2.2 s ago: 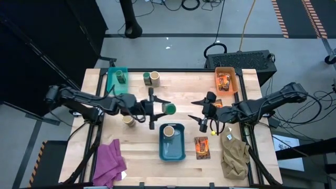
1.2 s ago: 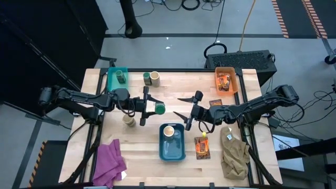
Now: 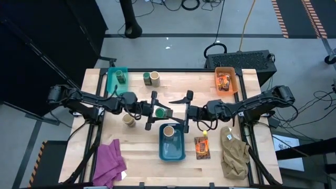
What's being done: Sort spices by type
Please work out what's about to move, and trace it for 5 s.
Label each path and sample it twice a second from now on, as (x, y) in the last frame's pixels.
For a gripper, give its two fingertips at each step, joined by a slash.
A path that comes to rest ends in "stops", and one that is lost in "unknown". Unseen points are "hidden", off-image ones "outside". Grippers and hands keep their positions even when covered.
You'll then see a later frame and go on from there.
green-lidded spice jar: (164, 113) (164, 106) (164, 109) (165, 109) (165, 109) (168, 107) (172, 105) (173, 106) (173, 108) (172, 105) (155, 93)
robot's left gripper: (171, 109)/(169, 117) (169, 102)/(169, 110) (170, 104)/(169, 113) (170, 104)/(169, 113) (170, 107)/(170, 115) (170, 102)/(170, 114) (169, 98)/(170, 109) (171, 101)/(171, 113) (177, 102)/(177, 114) (176, 100)/(177, 108) (161, 86)/(165, 93)
robot's right gripper: (167, 115)/(169, 103) (171, 116)/(173, 104) (170, 114)/(172, 102) (166, 114)/(168, 102) (163, 113)/(165, 102) (164, 110)/(165, 104) (173, 109)/(175, 102) (173, 109)/(175, 103) (173, 109)/(175, 103) (173, 111)/(175, 100) (177, 106)/(181, 93)

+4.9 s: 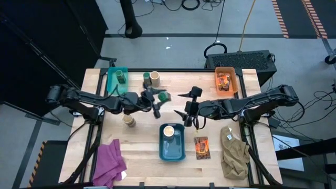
green-lidded spice jar: (164, 97) (120, 80) hidden hidden hidden hidden hidden hidden hidden hidden hidden
robot's left gripper: (166, 90)/(170, 98) (131, 74)/(138, 77) (118, 74)/(125, 75) (112, 76)/(119, 76) (111, 77)/(118, 76) (109, 76)/(116, 75) (110, 77)/(117, 76) (109, 79)/(116, 77) (109, 78)/(116, 77) (108, 76)/(116, 75) (123, 79)/(130, 80)
robot's right gripper: (175, 109)/(178, 96) (179, 98)/(184, 86) stops

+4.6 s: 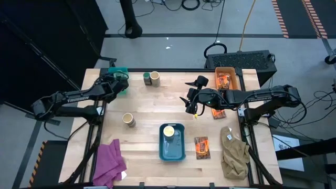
robot's left gripper: (109, 76)/(117, 76) (129, 80)/(136, 82) (147, 90)/(151, 97) (143, 107)/(146, 116) (127, 113)/(129, 122) (126, 113)/(128, 122) (127, 112)/(129, 121) (127, 115)/(128, 125) (125, 109)/(129, 121) (126, 112)/(129, 124) (127, 111)/(129, 123)

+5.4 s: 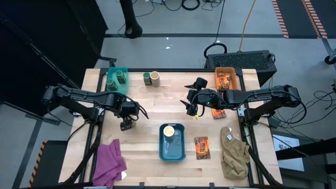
cream-lidded spice jar: (129, 120) (129, 120) (129, 120) (129, 120) (129, 120) (129, 120) (133, 122) (140, 126) (147, 129) (153, 135) (160, 141)
robot's left gripper: (127, 111)/(130, 123) (127, 113)/(129, 124) (127, 113)/(129, 124) (128, 112)/(131, 123) (129, 113)/(131, 124) (128, 114)/(132, 124) (129, 115)/(132, 124) (132, 116)/(134, 125) (141, 119)/(141, 130) (154, 127)/(152, 139) (163, 134)/(161, 146)
robot's right gripper: (181, 99)/(185, 87) (181, 99)/(185, 87) (181, 99)/(185, 86) (181, 99)/(185, 86) (181, 99)/(186, 87) (182, 99)/(186, 87) (182, 99)/(186, 87) (181, 99)/(186, 87) (182, 99)/(186, 87) (188, 100)/(192, 88) (195, 102)/(200, 90)

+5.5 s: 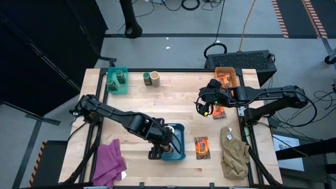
robot's left gripper: (165, 137)/(164, 148) (165, 137)/(164, 149) (165, 138)/(164, 149) (165, 137)/(164, 149) (166, 137)/(165, 149) (166, 137)/(165, 149) (166, 136)/(165, 148) (159, 121)/(158, 132) (152, 113)/(152, 123) (144, 106)/(146, 115) (145, 106)/(147, 115)
robot's right gripper: (195, 102)/(200, 90) (194, 102)/(199, 90) (195, 103)/(200, 91) (195, 103)/(199, 91) (195, 103)/(199, 91) (195, 103)/(199, 91) (195, 102)/(199, 91) (189, 120)/(189, 108) (179, 134)/(179, 133) (183, 142)/(183, 142) (178, 144)/(178, 144)

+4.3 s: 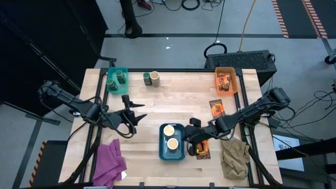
robot's right gripper: (182, 139)/(182, 139) (181, 143)/(181, 143) (177, 143)/(177, 143) (175, 143)/(175, 143) (178, 134)/(178, 134) (174, 130)/(174, 130) (177, 140)/(177, 140) (173, 144)/(173, 144) (177, 133)/(177, 133) (173, 129)/(173, 129) (184, 118)/(184, 118)

